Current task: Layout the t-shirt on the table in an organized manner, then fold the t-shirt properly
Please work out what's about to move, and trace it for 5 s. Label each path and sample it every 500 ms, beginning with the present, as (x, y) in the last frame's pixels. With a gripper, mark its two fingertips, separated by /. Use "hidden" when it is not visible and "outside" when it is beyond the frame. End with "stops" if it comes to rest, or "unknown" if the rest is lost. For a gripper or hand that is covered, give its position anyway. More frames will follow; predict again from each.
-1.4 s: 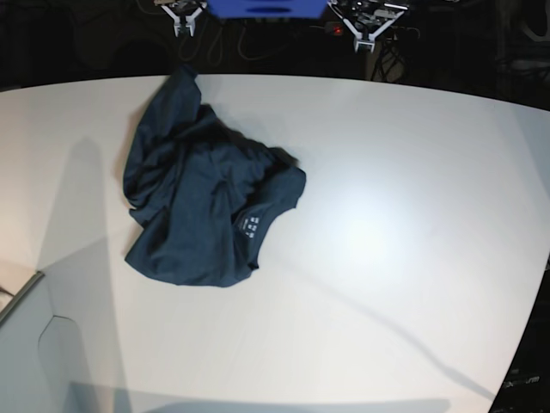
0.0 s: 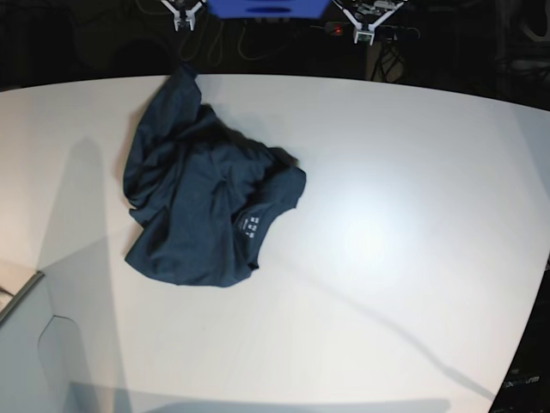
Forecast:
dark blue t-shirt: (202, 196) (202, 196) (202, 196) (202, 196) (202, 196) (202, 196) (202, 196) (202, 196) (201, 196) (202, 196) (255, 209)
robot's left gripper: outside outside outside (416, 39)/(416, 39) (432, 99)/(428, 99) (418, 150)/(400, 150) (408, 183)/(382, 186) (353, 179)/(328, 180) (318, 186)/(293, 188) (303, 180)/(293, 180) (354, 226)/(352, 226)
robot's right gripper: outside outside outside (168, 16)/(166, 16) (149, 97)/(147, 97) (159, 118)/(158, 119) (167, 131)/(165, 131) (190, 133)/(164, 136) (190, 127)/(163, 130) stops

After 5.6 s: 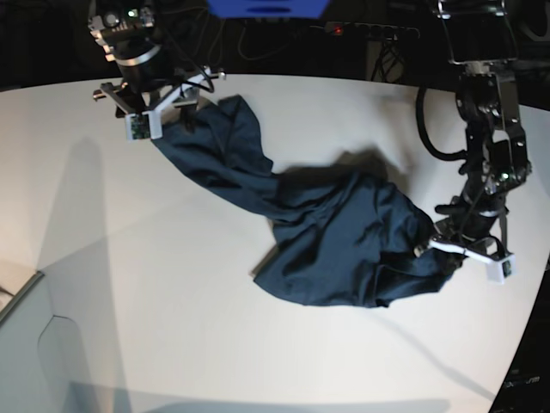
dark blue t-shirt: (322, 219) (344, 251) (317, 254) (290, 257) (268, 259) stops
robot's left gripper: (447, 265)/(446, 266) (464, 331)/(462, 331) outside (227, 399)/(211, 397) (357, 312)/(332, 315) (364, 205)/(346, 213) (344, 196)/(327, 203) (412, 261)/(411, 261) (391, 230)/(376, 238) (357, 181)/(334, 192) (351, 180)/(330, 190)
robot's right gripper: (191, 129)/(165, 132) (192, 126)/(165, 129) (192, 126)/(165, 129) (191, 126)/(164, 129) (191, 134)/(164, 137) (192, 139)/(165, 142) (196, 139)/(169, 142) (196, 139)/(169, 142) (196, 145)/(169, 148) stops

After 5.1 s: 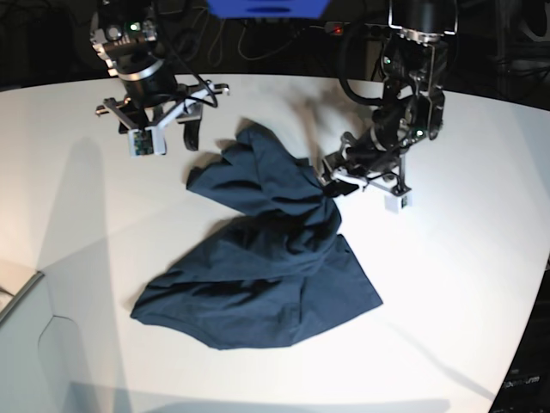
dark blue t-shirt: (266, 259) (266, 259) (268, 259) (282, 270) (288, 281) (289, 269) (313, 257) (320, 239) (321, 244) stops
robot's left gripper: (351, 180)/(330, 190) (346, 183)/(325, 194) (323, 189)/(315, 192) (371, 258)/(369, 259) (316, 313)/(313, 313) (324, 246)/(322, 246) (420, 223)/(416, 223) (469, 229)/(447, 237) (369, 277)/(346, 281) (356, 289)/(333, 293) (344, 285)/(323, 289)
robot's right gripper: (196, 146)/(169, 149) (196, 145)/(169, 148) (196, 143)/(169, 146) (196, 144)/(169, 147) (194, 142)/(167, 146) (182, 138)/(156, 141) (184, 149)/(157, 152) (185, 152)/(158, 155) (192, 155)/(165, 158) (191, 148)/(164, 152) (191, 148)/(165, 152)

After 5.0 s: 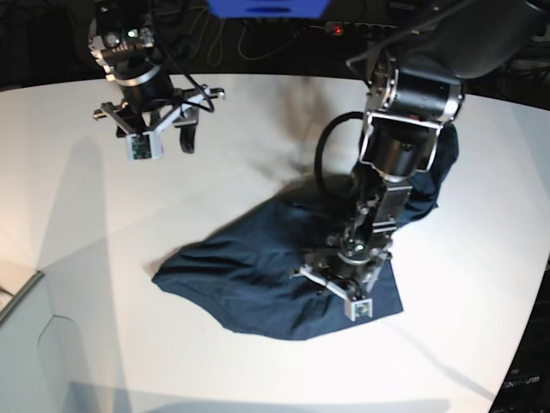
dark blue t-shirt: (321, 244) (320, 253) (300, 256) (266, 251) (260, 250) (258, 252) (256, 254) (254, 256) (278, 255) (297, 249) (305, 243)
robot's left gripper: (344, 285)/(323, 289) (316, 348)/(314, 348) (138, 293)/(136, 292) (176, 247)/(131, 211) (443, 238)/(406, 252) (457, 246)/(424, 265) (419, 235)/(387, 253) (399, 250)/(398, 251) (466, 336)/(465, 337) (468, 161)/(465, 163) (507, 128)/(486, 157)
robot's right gripper: (191, 148)/(165, 152) (191, 142)/(165, 145) (98, 139)/(74, 136) (59, 144)/(37, 139) (160, 174)/(136, 176) (171, 163)/(149, 164) (169, 164)/(147, 165) (168, 162)/(146, 163) stops

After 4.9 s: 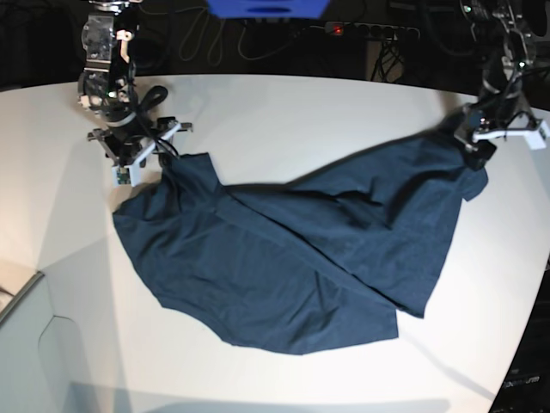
dark blue t-shirt: (305, 243) (305, 243) (305, 243) (305, 243) (305, 243) (302, 263) (299, 284) (307, 289) (322, 283) (331, 279) (331, 279)
robot's left gripper: (496, 137)/(475, 165) (518, 160)/(496, 189) (442, 285)/(410, 308) (396, 270)/(362, 289) (388, 271)/(387, 271) (399, 327)/(397, 328) (415, 401)/(413, 402) (443, 311)/(442, 312) (469, 246)/(447, 261) (492, 192)/(476, 210) (463, 208)/(450, 227)
robot's right gripper: (169, 158)/(147, 159) (169, 158)/(147, 159) (168, 158)/(147, 158) (169, 157)/(147, 158) (169, 158)/(147, 159) (169, 160)/(148, 161) (169, 171)/(147, 171) (189, 167)/(167, 168) (234, 216)/(210, 221) (247, 240)/(224, 245) (239, 217)/(216, 222)

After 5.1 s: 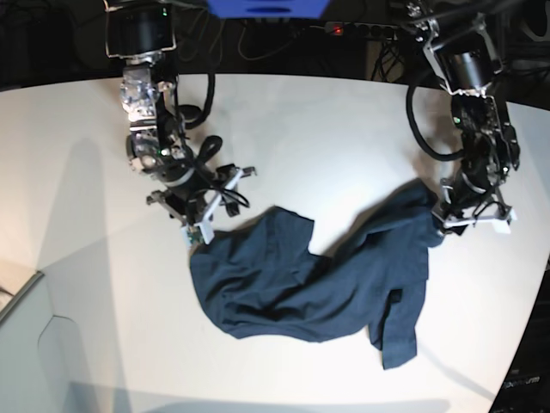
dark blue t-shirt: (331, 279) (332, 280) (339, 281) (343, 276) (341, 261) (334, 237) (320, 237) (266, 318) (228, 385) (254, 374) (288, 286)
robot's left gripper: (456, 210)/(442, 229) (448, 234)/(447, 234) (465, 225)/(464, 226) (483, 215)/(482, 216) (483, 215)/(482, 216) (542, 227)/(541, 228) (547, 232)/(546, 233) outside outside outside (502, 243)/(501, 244)
robot's right gripper: (236, 212)/(213, 217) (232, 211)/(210, 216) (233, 256)/(207, 262) (240, 247)/(211, 253) (230, 240)/(227, 241) (147, 239)/(143, 239) (128, 222)/(125, 222) (79, 391)/(76, 392) outside (40, 403)/(37, 403) (101, 227)/(98, 227)

